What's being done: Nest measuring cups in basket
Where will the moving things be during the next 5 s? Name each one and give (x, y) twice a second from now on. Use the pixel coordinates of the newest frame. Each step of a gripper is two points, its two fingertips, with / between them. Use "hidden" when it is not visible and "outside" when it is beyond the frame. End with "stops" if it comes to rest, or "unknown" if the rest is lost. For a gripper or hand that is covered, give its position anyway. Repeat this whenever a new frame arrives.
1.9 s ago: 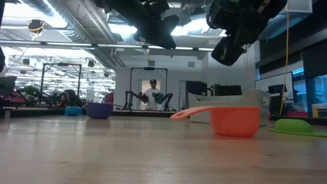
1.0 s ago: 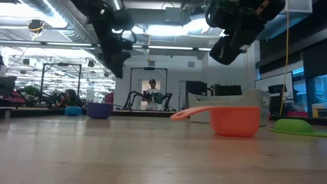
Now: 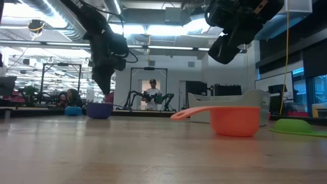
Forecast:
purple measuring cup: (101, 110) (101, 110) (101, 110) (93, 110) (134, 98) (168, 72) (176, 50) (176, 49) (176, 48) (177, 48) (179, 47)
robot's left gripper: (107, 94)/(108, 93) (104, 103)/(105, 102) (96, 109)/(97, 108) (91, 114)/(91, 114) (133, 109)/(133, 109) (163, 79)/(163, 79) (171, 57)/(171, 57) stops
robot's right gripper: (230, 48)/(222, 57) (230, 48)/(222, 57) (230, 48)/(222, 57) (230, 48)/(221, 57) (244, 53)/(236, 64) (216, 62)/(212, 68) (185, 52)/(187, 53) (184, 48)/(187, 49) (183, 36)/(187, 38) (179, 25)/(182, 30) (180, 25)/(180, 26)

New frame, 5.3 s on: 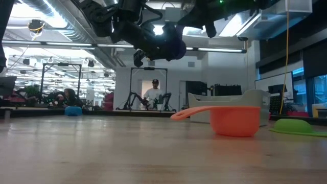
purple measuring cup: (179, 46) (195, 48) (211, 36) (224, 34) (238, 62) (245, 81) (246, 84) (246, 87) (243, 88) (240, 89) (239, 90)
robot's left gripper: (171, 56)/(172, 56) (175, 57)/(178, 54) (179, 57)/(182, 54) stops
robot's right gripper: (179, 24)/(179, 24) (192, 28)/(192, 28) (216, 17)/(216, 17) (217, 14)/(217, 14) (223, 46)/(223, 46) (228, 64)/(228, 64) (228, 68)/(228, 69) (229, 69)/(229, 71) (225, 77)/(224, 80) (221, 77)/(221, 81) (221, 81)/(221, 84)

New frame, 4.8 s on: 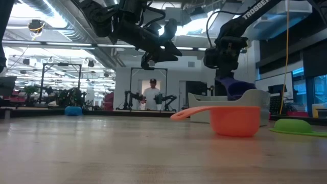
robot's left gripper: (178, 59)/(182, 55) (178, 59)/(181, 55) (178, 59)/(181, 55) (178, 59)/(182, 55) (178, 61)/(181, 58) (160, 66)/(162, 65) (129, 68)/(130, 67) stops
robot's right gripper: (221, 78)/(221, 82) (219, 81)/(218, 84) (215, 76)/(214, 79) (211, 72)/(210, 75) (205, 58)/(203, 62) (214, 41)/(210, 47) (211, 49)/(208, 55) (224, 82)/(221, 84) (230, 101)/(228, 103) (228, 105)/(227, 106) (226, 118)/(226, 119)

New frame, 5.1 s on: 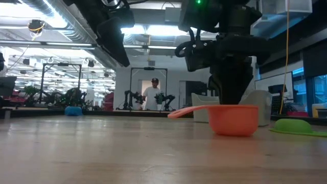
orange measuring cup: (227, 118) (225, 102) (227, 57) (232, 12) (236, 26) (236, 69) (237, 78) (239, 87) (240, 95) (238, 103) (238, 104)
robot's right gripper: (226, 119)/(226, 119) (223, 109)/(223, 109) (226, 66)/(226, 67) (234, 29)/(234, 30) (239, 35)/(239, 36) (242, 72)/(242, 72) (249, 90)/(249, 90) (249, 95)/(249, 95) (248, 95)/(250, 95) (248, 95)/(251, 96) (236, 83)/(239, 85)

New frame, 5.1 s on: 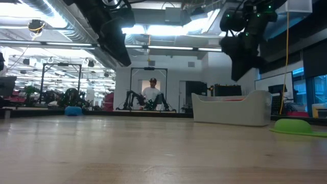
blue measuring cup: (74, 111) (74, 111) (74, 111) (74, 111) (74, 111) (74, 111) (74, 111) (74, 111) (74, 111) (74, 111) (90, 110)
robot's left gripper: (129, 65)/(130, 65) (130, 63)/(132, 63) (112, 64)/(113, 65) (88, 72)/(90, 74) (75, 86)/(77, 88) (75, 97)/(76, 99) (71, 108)/(72, 111) (72, 111)/(72, 114) (70, 111)/(71, 114) (71, 112)/(71, 112) (83, 106)/(83, 106)

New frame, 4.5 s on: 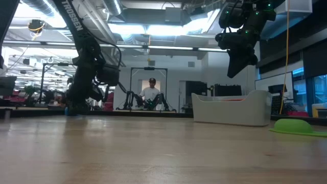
blue measuring cup: (74, 111) (90, 110) (115, 97) (146, 77) (172, 60) (205, 53) (230, 57) (246, 65) (238, 88) stops
robot's left gripper: (71, 112)/(71, 112) (83, 106)/(83, 106) (114, 94)/(114, 94) (142, 64)/(142, 64) (162, 40)/(162, 40) (184, 41)/(184, 41) (213, 33)/(213, 33) (221, 51)/(221, 51) (219, 74)/(219, 74) (219, 76)/(219, 76) (223, 77)/(223, 75)
robot's right gripper: (229, 77)/(230, 78) (229, 77)/(231, 78) (231, 71)/(232, 72) (239, 55)/(239, 56) (240, 52)/(240, 53) (240, 52)/(240, 53) (244, 49)/(244, 50) stops

